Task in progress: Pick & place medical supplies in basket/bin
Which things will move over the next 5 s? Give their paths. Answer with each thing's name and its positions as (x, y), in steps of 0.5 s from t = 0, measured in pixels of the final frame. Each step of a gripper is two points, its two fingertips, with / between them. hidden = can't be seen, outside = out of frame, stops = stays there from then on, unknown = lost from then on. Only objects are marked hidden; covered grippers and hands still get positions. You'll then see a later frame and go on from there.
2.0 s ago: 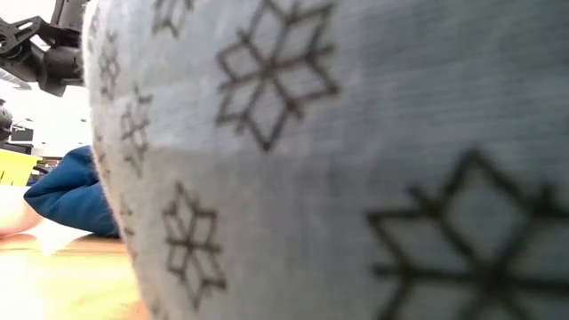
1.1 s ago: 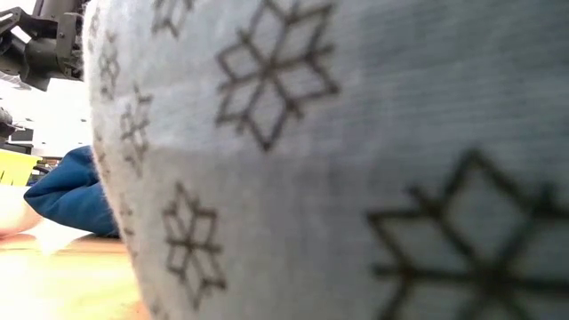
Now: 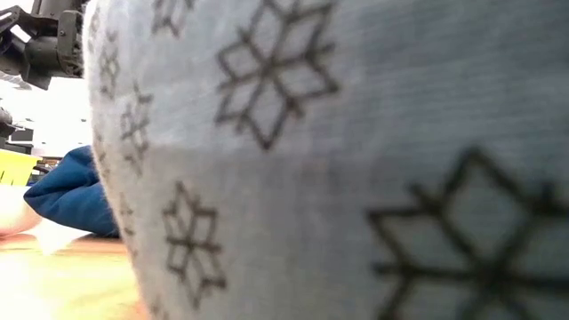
robot's right gripper: (292, 133)/(294, 126) (285, 159)/(286, 154) (281, 184)/(282, 176) (295, 194)/(294, 186) (262, 145)/(263, 140) (278, 185)/(278, 177) (276, 201)/(275, 192) (280, 206)/(277, 200) (282, 206)/(281, 205) (290, 196)/(286, 188) (298, 196)/(294, 187)

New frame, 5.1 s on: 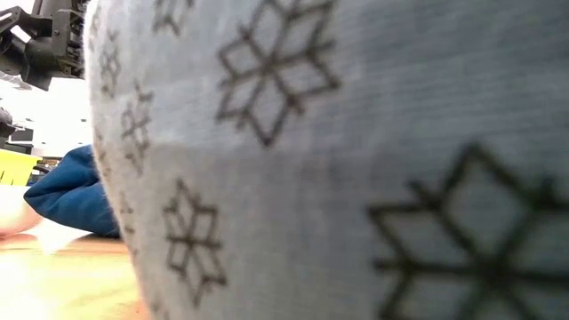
white and green package: hidden hidden hidden hidden hidden hidden hidden hidden hidden (61, 15) (43, 30)
robot's left gripper: (187, 68)/(161, 54) (187, 70)/(161, 55) (186, 68)/(159, 53) (186, 68)/(160, 53) (186, 68)/(160, 53) (186, 69)/(160, 53) (186, 69)/(160, 52) (186, 69)/(160, 52) (179, 68)/(152, 50) (156, 51)/(130, 31) (153, 59)/(124, 33)
robot's right gripper: (299, 196)/(295, 187) (293, 195)/(291, 188) (281, 195)/(280, 189) (280, 204)/(278, 198) (287, 208)/(283, 202) (284, 207)/(283, 204) (284, 182)/(283, 180) (264, 124)/(263, 124) outside outside outside

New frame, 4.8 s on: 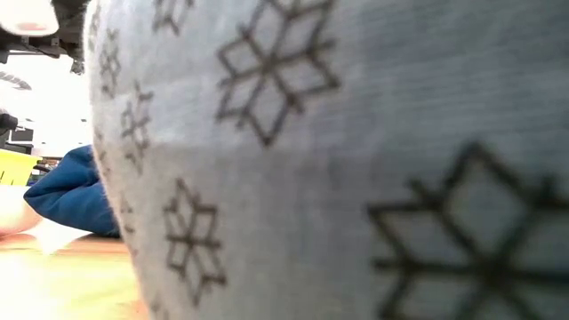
white and green package: (27, 16) (67, 50) hidden hidden hidden hidden hidden hidden hidden hidden hidden
robot's left gripper: (153, 49)/(126, 26) (155, 79)/(127, 53) (150, 66)/(120, 40) (150, 41)/(112, 11) (155, 45)/(123, 17) (151, 23)/(123, 1) (160, 23)/(142, 6) (161, 21)/(145, 8) (161, 24)/(145, 10) (161, 37)/(144, 24) (160, 49)/(144, 36)
robot's right gripper: outside (50, 26)/(59, 34) (144, 41)/(151, 43) (131, 6)/(139, 10) outside outside outside outside outside outside outside

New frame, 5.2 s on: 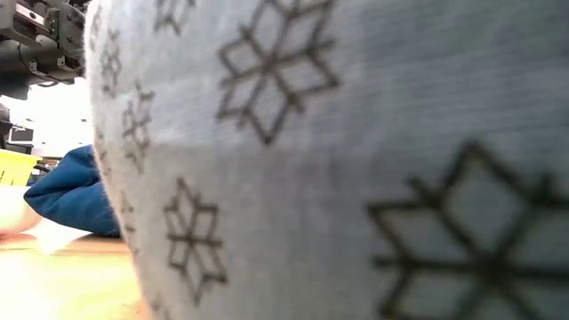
robot's left gripper: (158, 45)/(140, 32) (160, 50)/(144, 37) (170, 56)/(155, 44) (141, 65)/(119, 48) (59, 95)/(22, 70) outside outside outside outside outside outside
robot's right gripper: outside outside/(317, 4) (370, 5)/(363, 24) (371, 3)/(364, 22) (371, 4)/(363, 23) (369, 8)/(363, 26) stops

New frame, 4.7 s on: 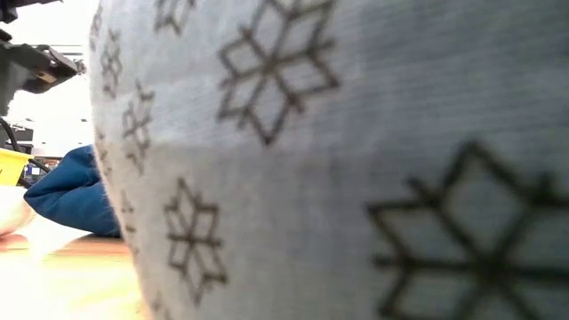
yellow plastic basket: (12, 169) (8, 165) (4, 159) (3, 155) (3, 155) (3, 155) (3, 155) (3, 155) (3, 155) (3, 155) (7, 161)

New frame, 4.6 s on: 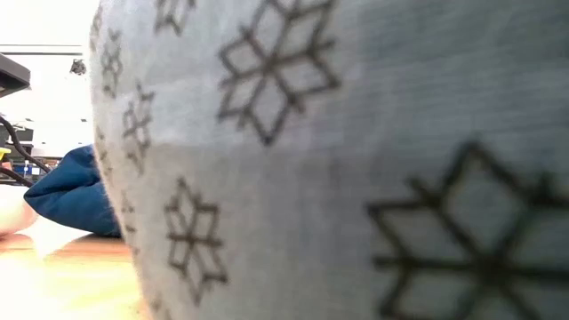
yellow plastic basket: (3, 155) (8, 162) (14, 169) (16, 172) stops
robot's left gripper: outside outside outside (16, 110)/outside (53, 112)/(27, 41) outside outside outside outside outside (12, 149)/outside
robot's right gripper: (369, 9)/(363, 26) (369, 9)/(363, 27) (369, 9)/(363, 26) (369, 9)/(363, 26) (365, 18)/(362, 33) (364, 32)/(361, 43) (364, 36)/(361, 46) (364, 39)/(361, 48) (365, 48)/(361, 56) (366, 48)/(362, 56) (367, 53)/(362, 60)

